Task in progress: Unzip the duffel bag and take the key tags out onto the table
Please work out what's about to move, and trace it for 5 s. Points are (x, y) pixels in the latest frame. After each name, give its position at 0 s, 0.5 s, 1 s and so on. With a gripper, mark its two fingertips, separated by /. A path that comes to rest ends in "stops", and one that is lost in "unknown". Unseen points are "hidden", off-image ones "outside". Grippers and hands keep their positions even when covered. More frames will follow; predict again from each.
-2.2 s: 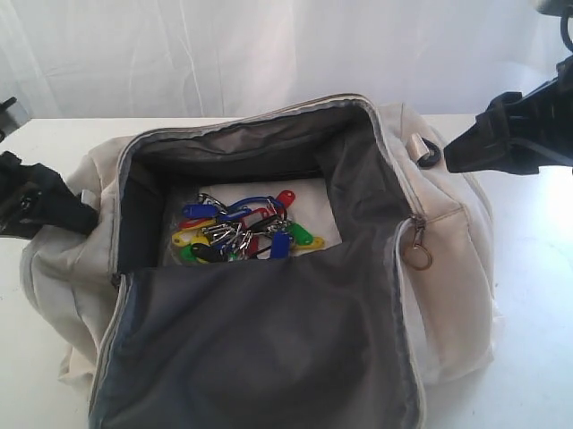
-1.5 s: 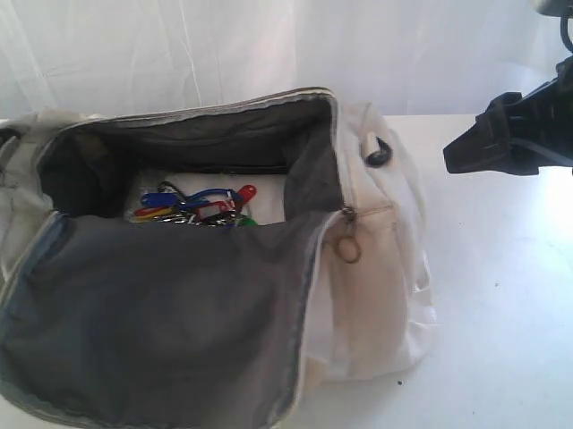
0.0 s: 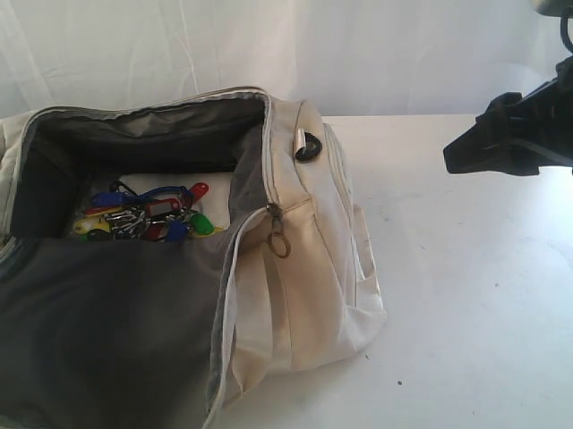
bunch of colourful key tags: (147, 215) (147, 215) (147, 215) (147, 215) (143, 216) (144, 208) (149, 184) (176, 126) (309, 72) (398, 137) (428, 246)
robot's right gripper: (445, 162)/(493, 157) (379, 112)/(408, 109) (182, 134)/(199, 131) (172, 205)/(210, 201) (145, 211)/(182, 217) (156, 204)/(159, 205) (145, 140)/(147, 140) (154, 64)/(156, 64) outside (434, 67)/(436, 67) (417, 202)/(419, 202)

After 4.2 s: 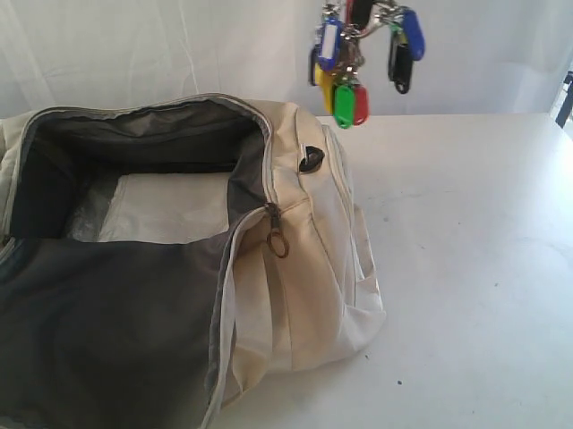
bunch of colourful key tags: (363, 50) (422, 195) (422, 268) (420, 284) (427, 292) stops
robot's right gripper: outside (436, 144)/(438, 144) (417, 230)/(419, 230) (384, 216)/(431, 229) (425, 98)/(455, 103) (472, 50)/(472, 50) stops

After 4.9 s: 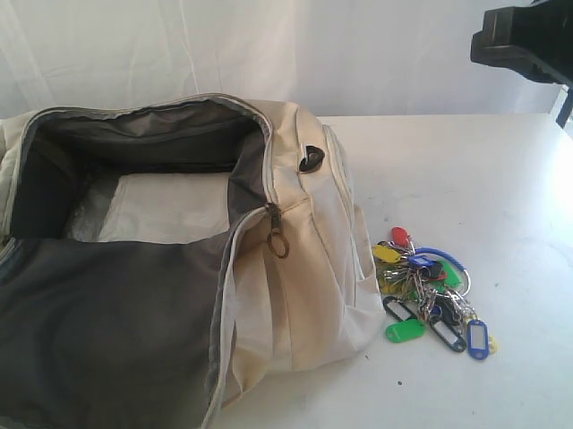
robot's right gripper: (473, 48)/(473, 48) (473, 48)/(473, 48) (473, 48)/(473, 48) (473, 48)/(473, 48) (473, 48)/(473, 48) (471, 47)/(471, 47) outside outside outside outside outside

